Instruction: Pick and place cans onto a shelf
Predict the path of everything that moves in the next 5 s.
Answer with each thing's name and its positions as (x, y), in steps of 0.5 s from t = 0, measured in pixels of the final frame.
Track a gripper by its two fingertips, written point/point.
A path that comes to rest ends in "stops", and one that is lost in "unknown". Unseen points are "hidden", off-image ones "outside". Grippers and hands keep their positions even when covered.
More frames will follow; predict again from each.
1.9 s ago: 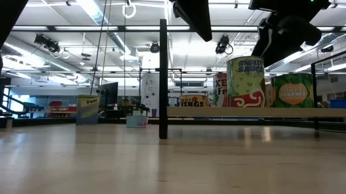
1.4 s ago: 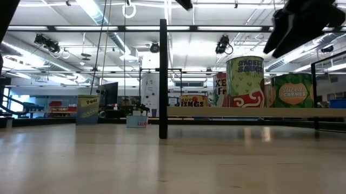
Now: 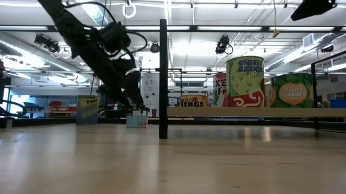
light blue salmon can: (137, 121) (136, 121) (134, 121) (133, 121) (146, 68) (164, 22) (192, 24) (200, 39) (204, 34) (207, 29) (219, 22)
robot's left gripper: (130, 106)/(143, 104) (134, 110)/(151, 108) (133, 121)/(150, 119) (127, 124)/(144, 122) (127, 106)/(138, 103) (162, 26)/(169, 13) (197, 31)/(201, 14) (198, 54)/(202, 40) (197, 74)/(204, 65) (202, 49)/(210, 35) (214, 31)/(225, 13)
robot's right gripper: outside/(293, 19) (311, 6)/(286, 26) (311, 7)/(285, 26) (311, 8)/(285, 26) (313, 8)/(286, 26) (315, 3)/(287, 21) outside/(292, 2) stops

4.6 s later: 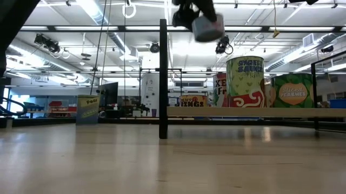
light blue salmon can: (208, 28) (217, 25) (208, 42) (200, 74) (205, 82) (205, 92) (203, 94) (200, 97) stops
robot's left gripper: (204, 39)/(213, 24) (208, 36)/(217, 19) (206, 52)/(212, 39) (196, 76)/(202, 70) (202, 86)/(209, 82) (200, 95)/(207, 91) (197, 98)/(204, 94) (196, 93)/(203, 89) (207, 62)/(218, 49) (204, 1)/outside (147, 34)/(157, 33)
robot's right gripper: outside/(291, 1) outside/(292, 1) outside/(293, 1) outside/(296, 1) outside/(296, 1) outside/(297, 1) outside/(298, 3) outside/(299, 3) outside/(300, 3) outside/(299, 7) outside/(316, 2)

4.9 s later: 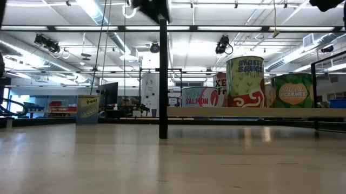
blue and yellow peas can: (88, 110) (88, 110) (87, 110) (89, 109) (95, 107) (143, 48) (198, 17) (236, 13) (245, 18) (246, 20) (249, 18)
robot's left gripper: (164, 26)/(172, 23) (95, 72)/(112, 73) (81, 92)/(102, 94) (78, 100)/(100, 101) (84, 99)/(102, 100) (138, 43)/(152, 34) (188, 6)/outside outside (232, 4)/outside (232, 9)/outside (231, 9)/outside
robot's right gripper: outside/(312, 4) outside outside outside outside outside outside outside outside (243, 2)/(236, 12) (236, 1)/(232, 10)

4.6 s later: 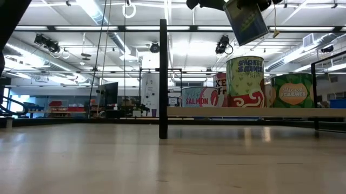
blue and yellow peas can: (246, 20) (250, 18) (254, 15) (263, 16) (288, 32) (305, 40) (331, 48) (315, 25) hidden hidden hidden
robot's left gripper: (232, 10)/outside (232, 9)/outside (233, 8)/outside outside outside outside outside outside outside outside outside
robot's right gripper: (239, 6)/(234, 14) (235, 1)/(232, 10) (238, 0)/(234, 11) outside/(247, 3) (276, 13)/(270, 26) (288, 23)/(278, 38) (326, 24)/(300, 40) outside/(287, 12) outside outside outside

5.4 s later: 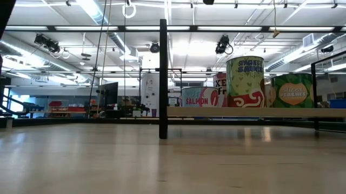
blue and yellow peas can: hidden hidden hidden (256, 1) (253, 5) (257, 6) (262, 6) (287, 33) (304, 63) (308, 78) (305, 86)
robot's left gripper: outside outside outside (250, 14)/outside (245, 24)/(265, 1) (244, 27)/(265, 2) (221, 16)/outside outside outside outside outside
robot's right gripper: outside outside outside outside outside outside outside (291, 31)/(278, 39) (306, 51)/(291, 59) (307, 64)/(295, 71) (303, 78)/(294, 82)

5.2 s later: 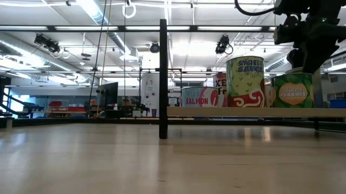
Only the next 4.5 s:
robot's right gripper: (303, 79)/(293, 83) (300, 74)/(291, 79) (285, 29)/(277, 45) (269, 1)/(259, 20) outside/(259, 14) outside/(259, 12) outside/(260, 12) outside/(261, 11) stops

